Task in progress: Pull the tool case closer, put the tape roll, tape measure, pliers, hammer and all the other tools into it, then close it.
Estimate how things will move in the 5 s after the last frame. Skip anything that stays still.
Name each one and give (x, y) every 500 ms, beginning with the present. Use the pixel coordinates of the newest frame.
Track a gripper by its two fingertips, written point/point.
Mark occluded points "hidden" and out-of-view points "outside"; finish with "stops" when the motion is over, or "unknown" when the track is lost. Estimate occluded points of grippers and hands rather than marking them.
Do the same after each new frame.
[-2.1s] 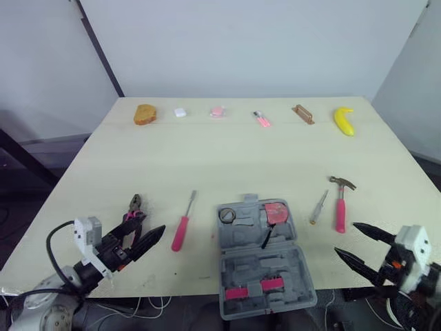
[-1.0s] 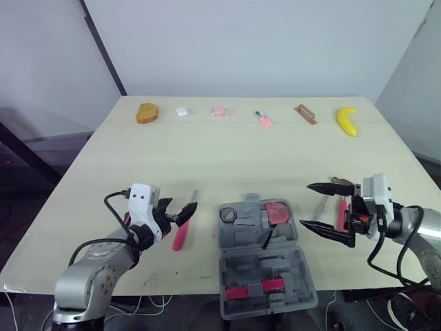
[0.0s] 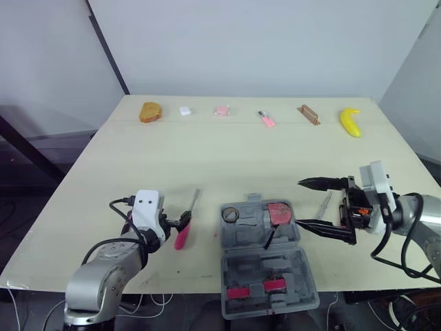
pink and black pliers: (134, 221) (134, 221) (134, 221) (134, 221) (134, 221) (159, 217) (189, 213) (213, 210) (216, 208) (241, 211) (265, 223)
left gripper: (163, 209)/(191, 211) (167, 217)/(195, 219) (128, 211)/(156, 212) (125, 214)/(151, 215) (128, 215)/(148, 216) (157, 212)/(170, 216) (193, 208)/(200, 217) (222, 205)/(223, 218) (226, 201)/(226, 217) (232, 191)/(233, 224) (187, 211)/(187, 245)
right gripper: (297, 183)/(294, 221) (298, 192)/(296, 232) (291, 193)/(290, 235) (291, 191)/(289, 232) (291, 189)/(288, 231) (272, 194)/(270, 228) (248, 200)/(247, 224) (233, 207)/(233, 216) (235, 206)/(235, 213) (256, 208)/(256, 214) (282, 219)/(282, 226)

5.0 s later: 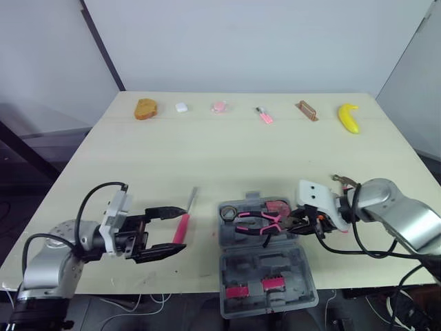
pink and black pliers: (265, 223) (251, 232) (245, 234) stops
left gripper: (187, 211)/(187, 245) (184, 215)/(184, 249) (188, 217)/(189, 252) (189, 221)/(192, 256) (190, 218)/(193, 253) (192, 222)/(194, 257) (186, 217)/(195, 244) (157, 231)/(173, 248) (145, 235)/(164, 248) (163, 230)/(179, 243) (185, 236)/(195, 245)
right gripper: (282, 219)/(282, 226) (265, 228)/(265, 234) (260, 232)/(259, 239) (252, 206)/(247, 233) (247, 228)/(247, 232) (246, 229)/(246, 233) (249, 230)/(249, 234) (324, 238)/(313, 251) (369, 235)/(351, 254) (358, 225)/(342, 244) (332, 231)/(321, 243)

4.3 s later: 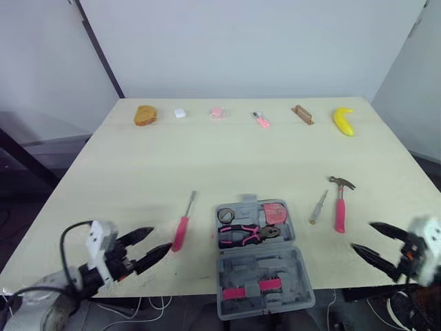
pink and black pliers: (247, 235) (246, 234) (245, 232) (245, 231) (245, 219) (245, 211) (248, 211) (250, 211) (253, 210) stops
grey tool case: (261, 258) (260, 257) (259, 256) (258, 255) (256, 241) (256, 232) (259, 232) (261, 231) stops
black tape roll: (226, 215) (225, 214) (225, 213) (224, 212) (225, 201) (227, 195) (229, 194) (232, 193) (235, 192) stops
pink tape measure: (275, 213) (274, 212) (274, 211) (273, 210) (272, 201) (272, 194) (275, 195) (278, 195) (281, 195) stops
left gripper: (154, 228)/(172, 243) (176, 234)/(189, 245) (198, 240)/(205, 246) (219, 246)/(221, 248) (220, 232)/(222, 234) (221, 224)/(223, 225) (223, 223)/(225, 225) (226, 222)/(228, 224) (228, 221)/(230, 222) stops
right gripper: (369, 223)/(350, 244) (342, 228)/(329, 243) (316, 234)/(309, 243) (290, 240)/(288, 242) (287, 227)/(285, 230) (286, 219)/(284, 221) (289, 220)/(287, 222) (291, 221)/(289, 223) (293, 221)/(291, 223) stops

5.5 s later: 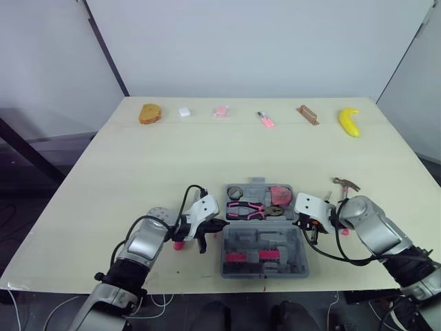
clear tester screwdriver: (318, 208) (318, 208) (318, 208) (318, 208) (318, 208) (318, 208) (318, 208) (318, 216) (319, 230) (319, 244) (319, 249)
left gripper: (228, 222)/(230, 223) (226, 223)/(227, 225) (187, 218)/(194, 226) (134, 251)/(153, 262) (161, 226)/(178, 241) (203, 208)/(212, 234) (217, 202)/(225, 231) (222, 203)/(229, 236) (221, 210)/(227, 245) (221, 217)/(225, 254) (218, 222)/(219, 262)
right gripper: (294, 221)/(291, 223) (292, 221)/(290, 223) (346, 218)/(334, 230) (412, 255)/(389, 271) (385, 212)/(360, 230) (345, 194)/(328, 213) (333, 195)/(312, 201) (330, 204)/(307, 206) (332, 219)/(310, 223) (335, 233)/(312, 239) (325, 235)/(320, 250)

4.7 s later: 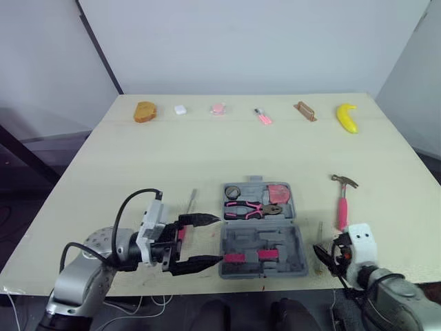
clear tester screwdriver: (319, 249) (318, 249) (318, 250) (329, 256) (336, 246) (325, 231) (322, 228) (322, 228) (322, 227) (288, 195) (271, 211)
left gripper: (220, 219)/(224, 258) (216, 224)/(216, 264) (211, 230)/(209, 271) (206, 231)/(205, 272) (208, 228)/(208, 268) (213, 225)/(213, 265) (215, 224)/(215, 264) (216, 220)/(216, 259) (216, 218)/(216, 256) (196, 199)/(203, 229) (197, 196)/(202, 227)
right gripper: (336, 239)/(314, 246) (318, 232)/(325, 252) (309, 237)/(334, 260) (324, 249)/(337, 259) (336, 242)/(337, 247) (328, 234)/(324, 236) (332, 224)/(313, 234) (333, 225)/(311, 232) (326, 228)/(321, 230) (294, 194)/(292, 201) (274, 210)/(273, 215)

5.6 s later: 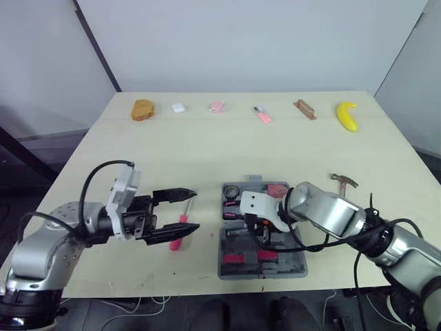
left gripper: (198, 194)/(201, 225) (205, 186)/(209, 217) (209, 179)/(213, 210) (204, 192)/(204, 225) (193, 203)/(191, 238) (172, 214)/(171, 249) (166, 220)/(167, 253) (165, 226)/(168, 259) (171, 225)/(178, 252) (175, 215)/(191, 231) (154, 230)/(172, 242)
right gripper: (251, 228)/(250, 233) (250, 230)/(249, 234) (250, 230)/(249, 234) (250, 230)/(249, 234) (248, 224)/(246, 236) (244, 212)/(238, 241) (243, 221)/(240, 232) (244, 229)/(244, 233) (261, 225)/(257, 233) (306, 217)/(291, 233) (361, 235)/(340, 251)

